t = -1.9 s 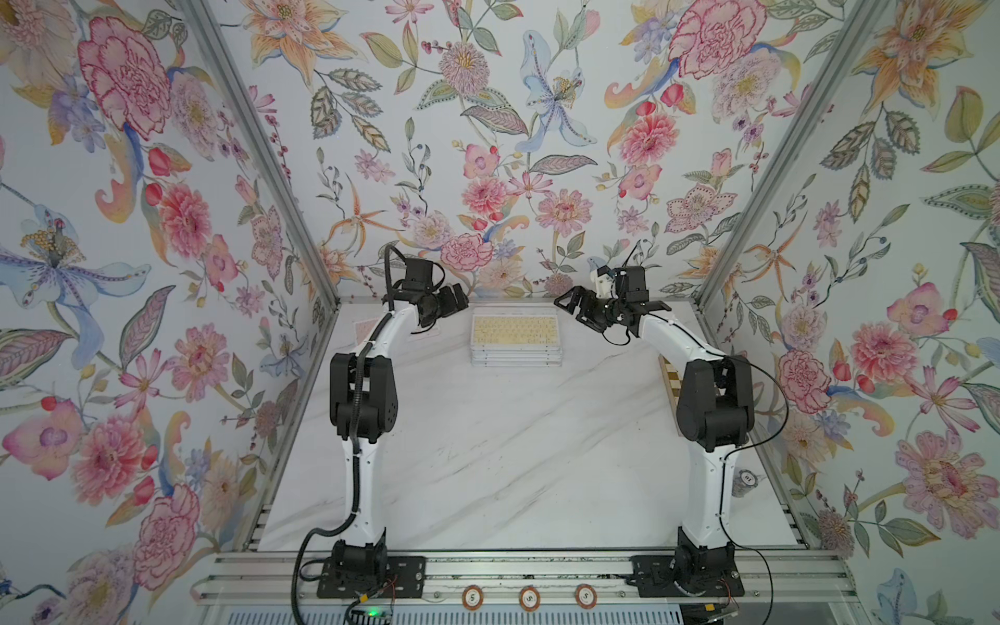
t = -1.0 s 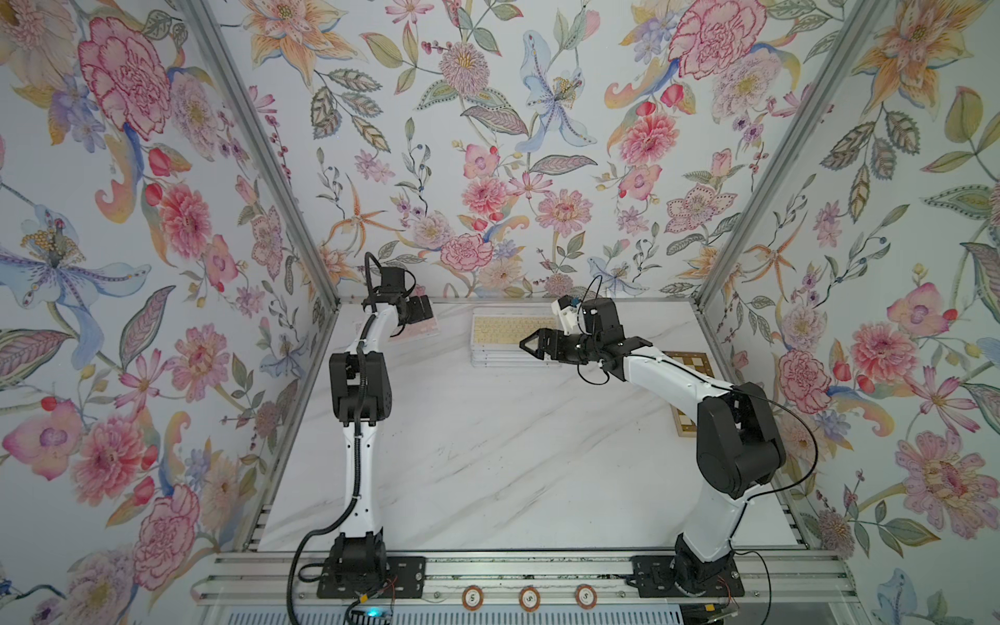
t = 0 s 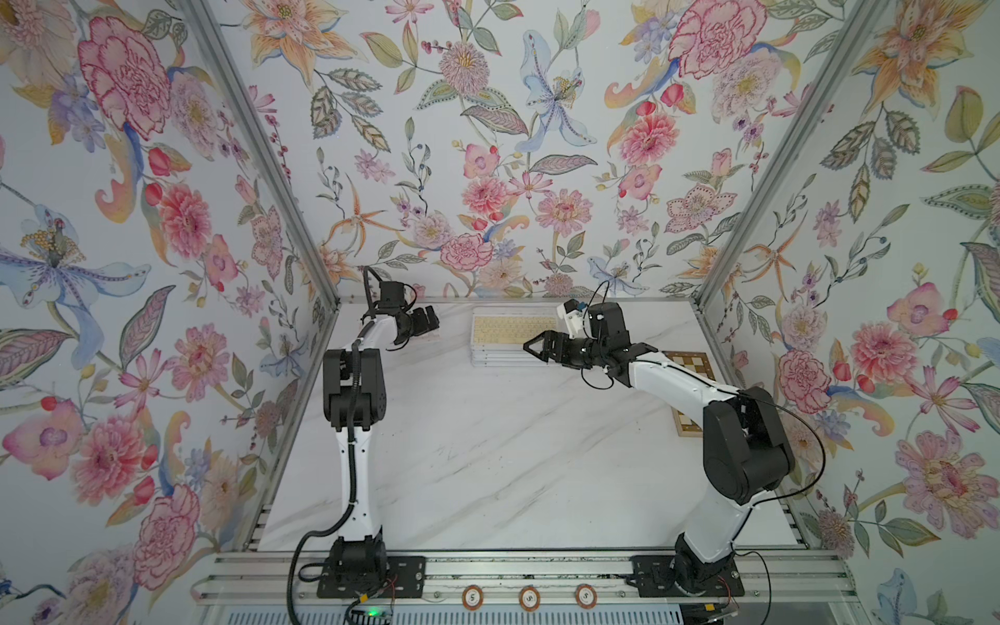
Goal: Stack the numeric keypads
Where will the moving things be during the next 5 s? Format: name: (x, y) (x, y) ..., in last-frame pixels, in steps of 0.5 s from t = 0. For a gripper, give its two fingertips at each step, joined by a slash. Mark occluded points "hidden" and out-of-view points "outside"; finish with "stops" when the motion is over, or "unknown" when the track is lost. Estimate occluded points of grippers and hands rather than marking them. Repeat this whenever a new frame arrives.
pink keyboard: (395, 336) (406, 358) (415, 381) (428, 393) (434, 402) (442, 409) (457, 409) (482, 411) (518, 415) (552, 419) (552, 420)
robot's left gripper: (411, 333)/(438, 322) (410, 360)/(438, 347) (412, 391)/(440, 376) (447, 411)/(474, 399) (435, 412)/(464, 397) (376, 433)/(402, 408) (392, 403)/(418, 382) (462, 397)/(491, 384) (500, 400)/(529, 389) stops
robot's right gripper: (525, 346)/(548, 353) (548, 343)/(569, 352) (564, 348)/(585, 357) (562, 375)/(585, 383) (539, 405)/(564, 412) (483, 407)/(510, 410) (463, 399)/(487, 405) (535, 404)/(556, 419) (607, 396)/(626, 416) (595, 392)/(610, 414) (593, 382)/(604, 404)

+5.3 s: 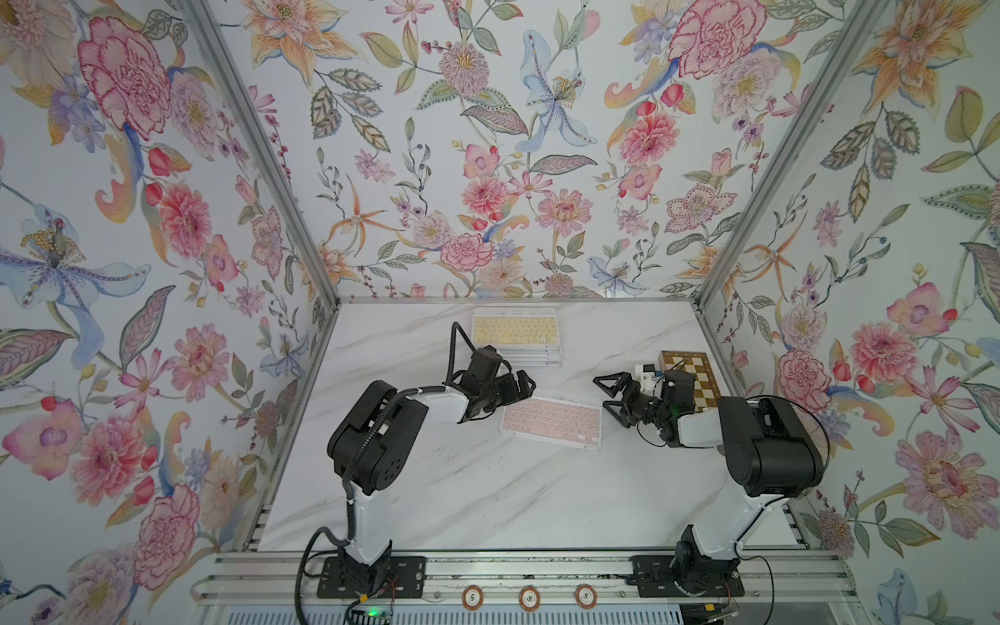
pink keyboard: (552, 420) (552, 420) (551, 411) (550, 404) (549, 404) (549, 415) (535, 420) (520, 421) (504, 420) (490, 418) (487, 414)
robot's left gripper: (506, 398)/(535, 387) (506, 395)/(535, 384) (505, 394)/(532, 381) (504, 396)/(524, 375) (515, 408)/(532, 387) (517, 411)/(533, 389) (516, 410)/(533, 388) (508, 406)/(523, 384) (491, 402)/(504, 378) (474, 398)/(486, 373) (468, 396)/(480, 372)
robot's right gripper: (594, 380)/(603, 403) (595, 381)/(602, 403) (589, 366)/(599, 382) (590, 349)/(596, 370) (580, 357)/(579, 381) (577, 361)/(579, 391) (549, 372)/(557, 409) (529, 384)/(540, 417) (519, 395)/(529, 415) (518, 395)/(522, 400) (512, 398)/(514, 401)

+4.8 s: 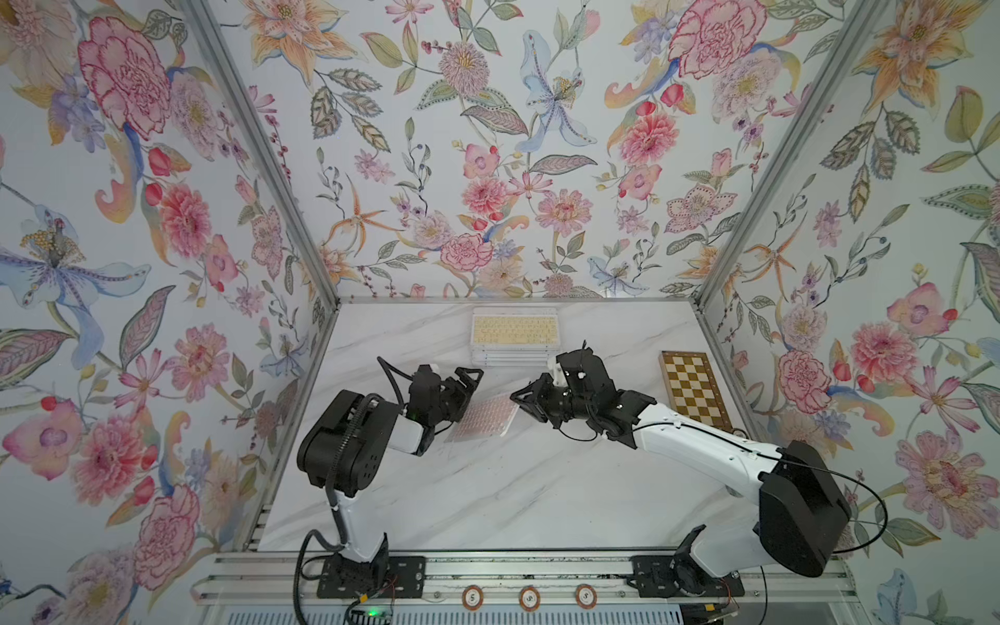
pink keyboard: (484, 416) (491, 411) (502, 371) (514, 332) (518, 318) (517, 320) stops
robot's left gripper: (470, 397)/(482, 373) (462, 391)/(476, 366) (458, 335)/(478, 314) (460, 320)/(482, 302) (465, 321)/(486, 304) (466, 327)/(487, 310) stops
robot's right gripper: (511, 397)/(515, 401) (523, 393)/(525, 394) (547, 339)/(547, 340) (557, 304)/(557, 305) (551, 308)/(551, 309) (551, 311)/(551, 312) (552, 309)/(552, 310) (551, 312)/(552, 314) stops

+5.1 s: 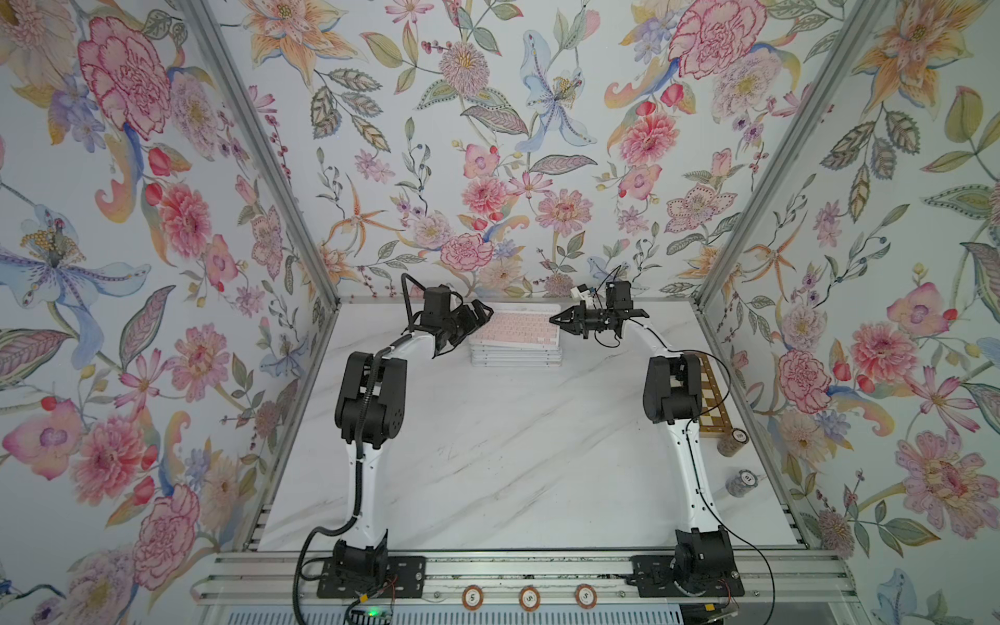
robot's left gripper: (469, 328)/(491, 310) (466, 330)/(489, 313) (470, 331)/(493, 315) (472, 332)/(495, 315) (472, 334)/(496, 318) (475, 331)/(498, 315) (474, 334)/(498, 318) (471, 330)/(496, 315) (400, 331)/(437, 321) (331, 401)/(371, 385) (327, 397)/(367, 381)
robot's right gripper: (550, 320)/(551, 322) (550, 321)/(551, 323) (550, 321)/(551, 323) (551, 318)/(553, 322) (551, 316)/(554, 321) (549, 314)/(554, 319) (550, 311)/(562, 317) (552, 304)/(573, 315) (603, 296)/(633, 308) (652, 385)/(692, 395) (649, 391)/(691, 397)

